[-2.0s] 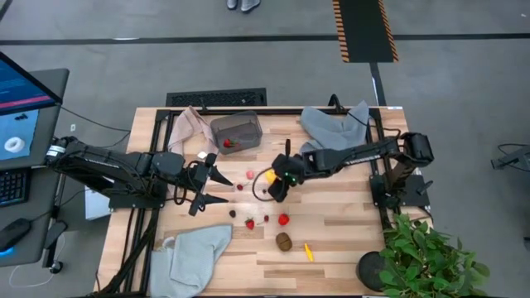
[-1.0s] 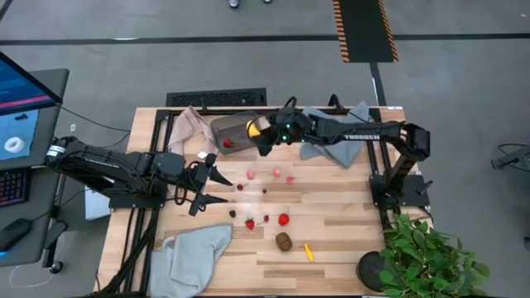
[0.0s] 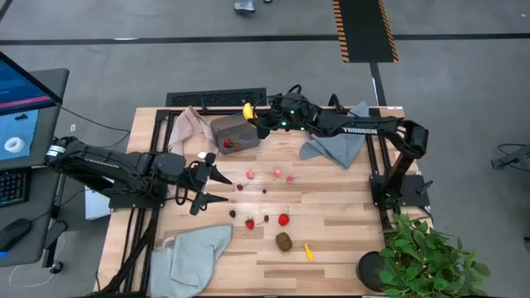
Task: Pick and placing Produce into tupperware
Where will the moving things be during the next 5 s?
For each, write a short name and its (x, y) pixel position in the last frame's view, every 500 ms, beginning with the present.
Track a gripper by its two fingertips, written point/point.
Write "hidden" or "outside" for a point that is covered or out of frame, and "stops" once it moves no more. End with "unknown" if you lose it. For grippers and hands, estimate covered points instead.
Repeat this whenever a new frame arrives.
yellow banana: (248, 112) (229, 120) (229, 130) stops
robot's left gripper: (232, 184)/(228, 199) (231, 180)/(229, 195) (231, 178)/(230, 193) (231, 179)/(230, 194) (231, 182)/(229, 197) (236, 184)/(236, 199) (239, 196)/(240, 210) (244, 206)/(244, 218) (247, 209)/(247, 221) stops
robot's right gripper: (248, 120)/(253, 117) (227, 128)/(233, 123) (229, 125)/(233, 121) (238, 130)/(240, 123) (281, 155)/(282, 147) (308, 189)/(307, 179) (309, 201)/(308, 191) (306, 207)/(305, 198) stops

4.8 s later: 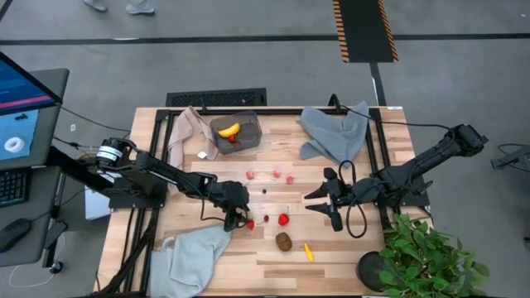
small red strawberry: (250, 223) (250, 223) (250, 223) (251, 222) (255, 211) (256, 179) (257, 147) (242, 134) hidden hidden hidden
robot's left gripper: (249, 210)/(248, 220) (248, 212)/(248, 218) (248, 212)/(248, 218) (249, 215)/(249, 215) (252, 207)/(252, 207) (257, 178)/(257, 178) (250, 146)/(250, 146) (234, 130)/(234, 130) (229, 130)/(229, 130) (226, 129)/(229, 131) (243, 131)/(246, 134)
robot's right gripper: (305, 207)/(304, 198) (305, 207)/(304, 198) (305, 207)/(304, 198) (305, 207)/(304, 198) (305, 207)/(304, 198) (305, 207)/(304, 198) (305, 207)/(304, 198) (305, 207)/(304, 198) (305, 207)/(304, 198) (305, 207)/(304, 198) (301, 194)/(302, 185)

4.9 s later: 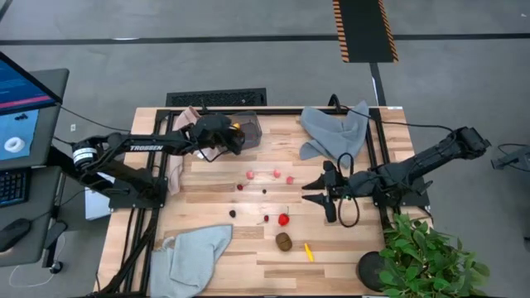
robot's left gripper: (241, 131)/(244, 134) (235, 135)/(237, 139) (219, 151)/(221, 156) (215, 171)/(216, 176) (216, 182)/(216, 188) stops
robot's right gripper: (302, 197)/(302, 188) (300, 186)/(301, 178) (297, 191)/(299, 184) (293, 202)/(295, 197) (290, 212)/(294, 209) (287, 211)/(290, 208) (286, 211)/(288, 208) (285, 208)/(288, 205) (286, 209)/(288, 207) (282, 212)/(284, 209) (283, 211)/(283, 211)

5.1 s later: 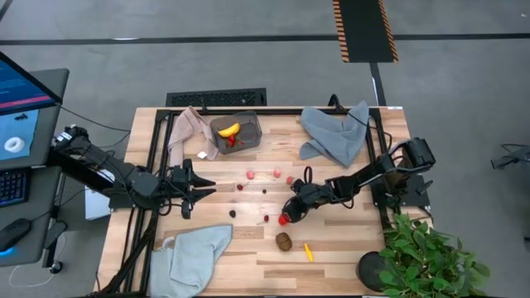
round red strawberry: (283, 219) (271, 201) (260, 174) (251, 147) (247, 139) stops
robot's left gripper: (216, 184)/(216, 189) (216, 183)/(216, 189) (215, 181)/(216, 186) (215, 179)/(216, 185) (215, 179)/(216, 185) (215, 179)/(216, 184) (214, 170)/(216, 175) (218, 175)/(219, 180) (220, 179)/(220, 184) (220, 181)/(220, 186) (217, 189)/(218, 196)
robot's right gripper: (282, 210)/(282, 209) (269, 198)/(269, 198) (255, 168)/(255, 168) (253, 136)/(253, 136) (240, 126)/(240, 126) (238, 120)/(239, 119) (235, 116)/(236, 114) (259, 119)/(259, 117) (300, 130)/(299, 126) (328, 165)/(327, 162) (344, 183)/(342, 180)

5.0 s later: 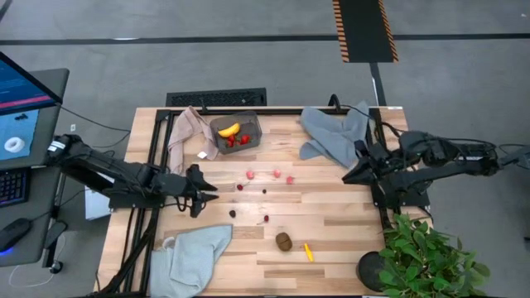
dark blackberry: (233, 214) (233, 214) (233, 214) (233, 214) (233, 214) (233, 214) hidden hidden hidden hidden (239, 167)
robot's left gripper: (217, 189)/(218, 196) (223, 198)/(224, 211) (230, 204)/(230, 217) (233, 205)/(233, 218) (233, 206)/(233, 217) (233, 207)/(233, 217) (234, 206)/(233, 216) (233, 207)/(233, 216) (234, 210)/(233, 216) (241, 201)/(241, 206) (244, 174)/(245, 180)
robot's right gripper: (344, 183)/(342, 180) (375, 188)/(372, 185) (388, 183)/(386, 181) stops

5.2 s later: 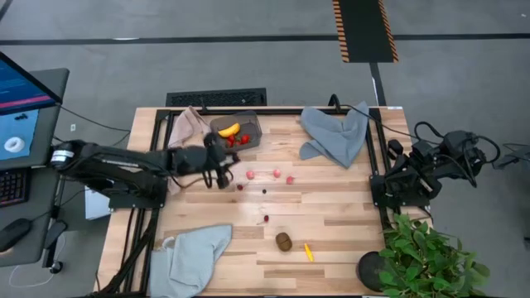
dark blackberry: (237, 158) (231, 132) (235, 128) hidden (252, 127) stops
robot's left gripper: (238, 153)/(240, 159) (227, 122)/(230, 127) (236, 125)/(239, 128) (239, 126)/(243, 130) (239, 125)/(245, 132) (245, 138)/(249, 146) (243, 171)/(244, 181) (244, 178)/(244, 188) (247, 180)/(248, 189) (246, 181)/(247, 187) (249, 185)/(249, 185)

